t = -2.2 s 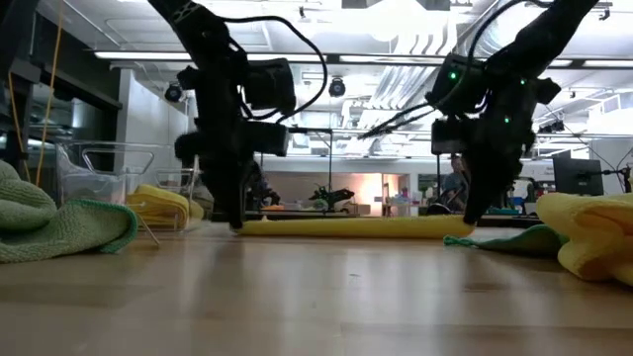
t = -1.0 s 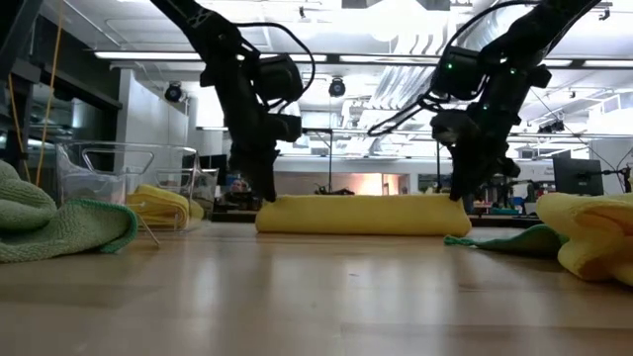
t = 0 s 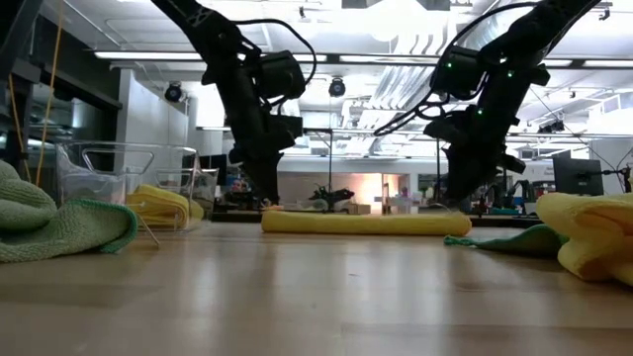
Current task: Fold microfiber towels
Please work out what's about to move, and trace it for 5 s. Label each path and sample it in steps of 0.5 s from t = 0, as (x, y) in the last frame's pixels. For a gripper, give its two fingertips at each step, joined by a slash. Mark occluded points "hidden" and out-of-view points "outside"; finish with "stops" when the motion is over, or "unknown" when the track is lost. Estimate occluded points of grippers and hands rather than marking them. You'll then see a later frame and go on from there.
yellow microfiber towel: (365, 222) (365, 223) (365, 223) (359, 223) (385, 222) (410, 220) (437, 214) (438, 209) (424, 205) (413, 206) (398, 214)
robot's left gripper: (272, 199)/(274, 200) (281, 177)/(286, 175) (293, 194)/(298, 190) (286, 213)/(290, 212) (280, 233)/(285, 234) (311, 211)/(317, 213) (323, 198)/(327, 200) (328, 220)/(329, 221) (336, 229)/(336, 230) (344, 225)/(344, 225) (345, 225)/(345, 225)
robot's right gripper: (449, 199)/(456, 201) (447, 186)/(462, 193) (455, 205)/(471, 215) (430, 221)/(448, 233) (429, 230)/(443, 237) (480, 206)/(480, 206) (500, 184)/(500, 184) (469, 171)/(469, 171) (443, 156)/(443, 156) (414, 161)/(414, 161) (388, 185)/(388, 185)

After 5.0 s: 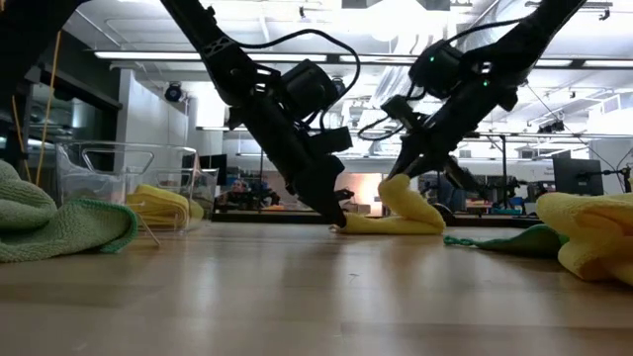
yellow microfiber towel: (398, 214) (390, 216) (388, 213) (386, 215) (385, 218) (385, 219) (381, 221) (376, 222) (373, 221) (367, 221) (393, 223)
robot's left gripper: (345, 225)/(345, 225) (344, 224)/(344, 224) (343, 225)/(343, 225) (335, 218)/(335, 218) (342, 168)/(342, 168) (377, 187)/(377, 187) (349, 223)/(349, 223) (334, 205)/(334, 205) (332, 190)/(332, 190) (331, 224)/(331, 224) (343, 234)/(343, 234)
robot's right gripper: (388, 185)/(388, 185) (373, 194)/(373, 194) (358, 176)/(367, 187) (351, 144)/(362, 166) (387, 175)/(399, 189) (409, 198)/(409, 199) (415, 225)/(415, 225) (413, 215)/(413, 215) (402, 204)/(402, 204) (409, 232)/(409, 232) (404, 227)/(404, 227)

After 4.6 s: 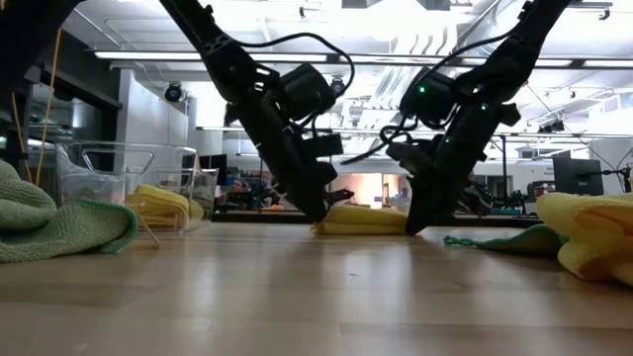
yellow microfiber towel: (366, 221) (400, 223) (403, 222) (400, 223) (393, 223) (395, 223) (395, 223) (395, 223) (395, 223) (399, 223) (404, 221)
robot's left gripper: (327, 229)/(327, 229) (352, 231)/(352, 231) (348, 202)/(348, 202) (340, 200)/(340, 200) (343, 211)/(343, 211) (314, 208)/(314, 208) (354, 186)/(354, 186) (341, 202)/(354, 190) (357, 214)/(380, 195) (353, 234)/(379, 216) (377, 235)/(392, 223)
robot's right gripper: (409, 234)/(409, 234) (403, 225)/(403, 225) (410, 187)/(410, 187) (452, 206)/(452, 206) (449, 232)/(449, 232) (399, 201)/(399, 201) (442, 169)/(442, 169) (454, 157)/(454, 157) stops

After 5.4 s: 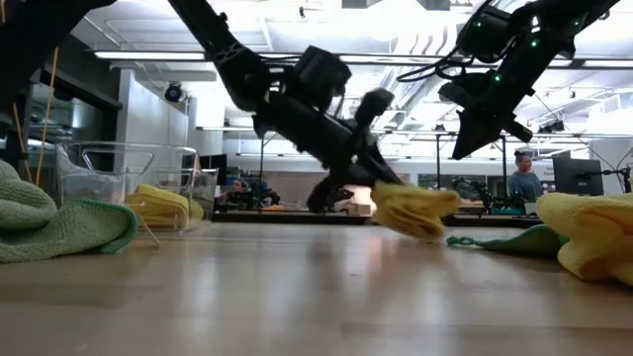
yellow microfiber towel: (412, 209) (362, 125) (278, 93) (201, 107) (168, 156) (178, 171) (186, 180) (192, 186) (191, 191) (185, 193) (179, 194)
clear plastic bin: (136, 187) (136, 187) (136, 187) (136, 187) (136, 187) (136, 187) (153, 188) (191, 189) (210, 190) (203, 188) (190, 186)
folded yellow microfiber towel: (163, 208) (163, 208) (163, 208) (163, 208) (163, 208) (163, 209) (173, 212) (197, 214) (209, 216) (203, 214) (194, 211)
robot's left gripper: (403, 187)/(403, 186) (356, 103)/(356, 103) (278, 75)/(278, 75) (192, 84)/(192, 84) (172, 153)/(172, 153) (191, 169)/(191, 169) (174, 166)/(174, 166) (186, 172)/(186, 172) (196, 162)/(196, 162) (171, 185)/(171, 185) (170, 185)/(178, 179)

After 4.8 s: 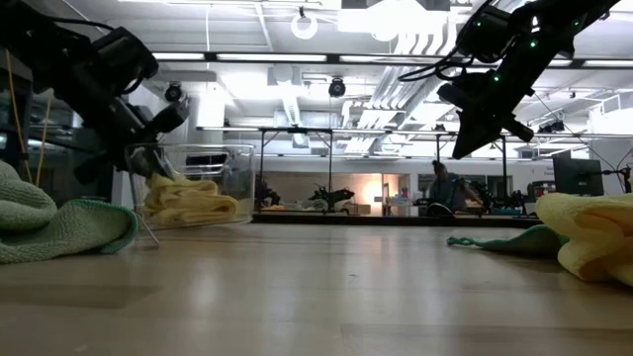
clear plastic bin: (192, 186) (187, 187) (182, 187) (177, 188) stops
robot's left gripper: (170, 185)/(173, 183) (170, 172)/(185, 164) (180, 136)/(195, 128) (182, 194)/(182, 194) (203, 175)/(203, 175) (258, 81)/(260, 79) (288, 63)/(294, 50) (293, 54)/(296, 38) (293, 53)/(296, 37) (293, 54)/(296, 38) (292, 58)/(295, 43)
robot's right gripper: (455, 158)/(455, 158) (455, 158)/(455, 158) (455, 158)/(455, 158) (455, 158)/(455, 158) (455, 158)/(455, 158) (455, 158)/(455, 158) (442, 148)/(442, 148) (413, 116)/(415, 119) (478, 54)/(475, 80) outside/(622, 142) outside

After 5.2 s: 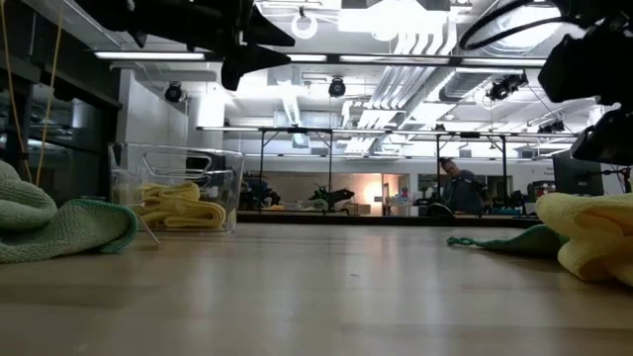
crumpled yellow microfiber towel: (595, 235) (595, 235) (507, 202) (419, 168) (411, 193) (411, 206) (411, 208) (411, 209) (411, 209) (410, 209) (392, 207)
robot's left gripper: (291, 60)/(295, 45) (291, 61)/(295, 46) (289, 63)/(294, 49) (290, 63)/(295, 49) (288, 70)/(293, 56) (307, 106)/(312, 95) (411, 160)/(418, 161) (456, 217)/(461, 228) (458, 230)/(463, 241) (456, 238)/(456, 239) (411, 245)/(411, 245)
robot's right gripper: outside outside (448, 41)/(448, 41) (410, 60)/(410, 60) (371, 129)/(371, 129) (396, 170)/(396, 170) (393, 174)/(394, 175) (390, 173)/(395, 177) (388, 171)/(394, 175) (380, 167)/(386, 171) (379, 165)/(384, 169)

